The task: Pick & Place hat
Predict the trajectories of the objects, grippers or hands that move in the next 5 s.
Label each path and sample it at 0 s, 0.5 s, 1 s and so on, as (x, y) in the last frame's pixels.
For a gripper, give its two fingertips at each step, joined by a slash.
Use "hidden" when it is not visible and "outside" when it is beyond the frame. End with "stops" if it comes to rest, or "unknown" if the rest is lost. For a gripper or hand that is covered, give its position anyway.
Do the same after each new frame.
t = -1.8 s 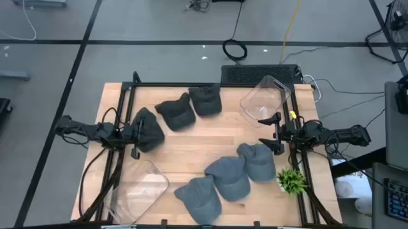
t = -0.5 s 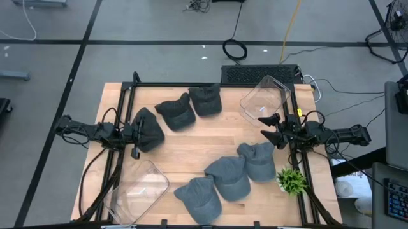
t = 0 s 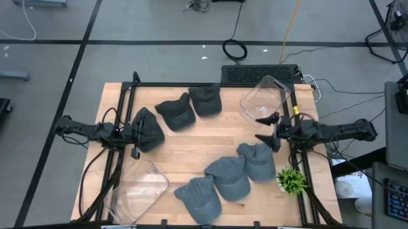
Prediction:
gray baseball cap: (258, 162) (258, 162) (258, 162) (258, 162) (259, 163) (260, 163) (259, 162) (255, 156) (246, 140) (242, 125) (252, 109)
robot's right gripper: (255, 133)/(256, 120) (259, 148)/(261, 132) (262, 152)/(265, 137) (264, 156)/(266, 141) (265, 159)/(266, 146) (266, 155)/(266, 152) (265, 153)/(265, 153) (260, 150)/(260, 150) (254, 140)/(254, 140) (254, 111)/(254, 111) (272, 92)/(272, 92)

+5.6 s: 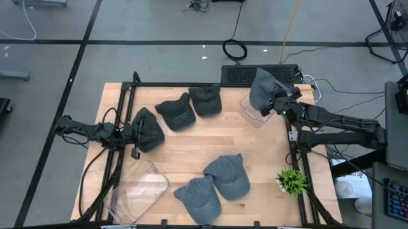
gray baseball cap: (265, 91) (260, 97) (259, 99) (259, 100) (259, 101) stops
robot's right gripper: (270, 91)/(270, 91) (268, 97)/(268, 97) (267, 101)/(267, 101) (266, 101)/(267, 101) (262, 101)/(268, 98) (251, 99)/(256, 94) (254, 106)/(254, 106) (260, 105)/(260, 105) (263, 106)/(263, 106) (256, 102)/(256, 102) (254, 106)/(254, 106)

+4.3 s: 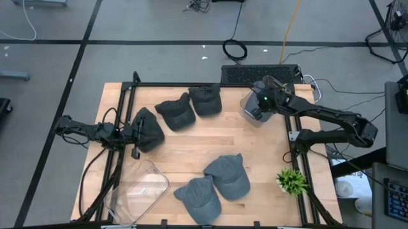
gray baseball cap: (229, 177) (229, 177) (229, 177) (229, 177) (229, 177) (229, 177) (229, 177) (229, 177) (229, 177) (228, 176) (226, 169)
robot's right gripper: (260, 102)/(260, 102) (255, 104)/(255, 104) (254, 102)/(254, 102) (261, 103)/(261, 103) (258, 107)/(258, 107) (255, 99)/(255, 99) (235, 132)/(234, 130) (232, 159)/(229, 148) (234, 161)/(232, 151) (235, 163)/(234, 159) (240, 145)/(240, 145)

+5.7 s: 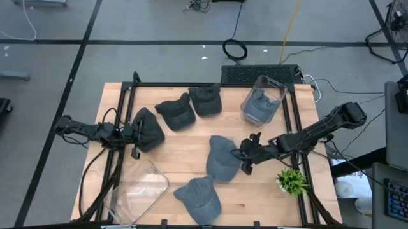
gray baseball cap: (223, 159) (222, 156) (222, 156) (221, 157) (221, 159) (222, 160) (224, 163) (227, 166) (230, 163) (235, 154) (243, 124)
robot's right gripper: (235, 156)/(236, 152) (230, 147)/(234, 136) (230, 139)/(232, 131) (227, 150)/(227, 144) (231, 156)/(225, 153) (226, 161)/(222, 156) (231, 165)/(226, 163) (231, 166)/(231, 165) (230, 165)/(230, 165) (232, 153)/(232, 153) (245, 118)/(245, 118)

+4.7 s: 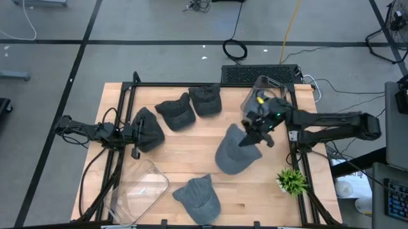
gray baseball cap: (237, 151) (247, 107) (263, 95) (261, 97) (260, 100) stops
robot's right gripper: (239, 144)/(239, 144) (249, 102)/(249, 102) (264, 80)/(264, 80) (260, 92)/(260, 92) (264, 102)/(264, 102) (261, 105)/(261, 105) (259, 102)/(259, 102) (260, 102)/(260, 100) (261, 95)/(267, 84) (260, 98)/(269, 88) (266, 108)/(267, 107)

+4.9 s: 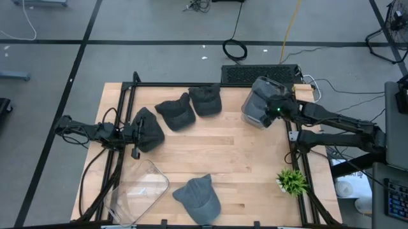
robot's right gripper: (264, 108)/(267, 105) (268, 106)/(268, 106) (266, 108)/(266, 108) (265, 111)/(265, 111) (267, 111)/(267, 111) (263, 104)/(263, 104) (260, 110)/(260, 110) (260, 117)/(260, 117) (256, 111)/(256, 111) (230, 128)/(230, 128) (220, 163)/(217, 152)

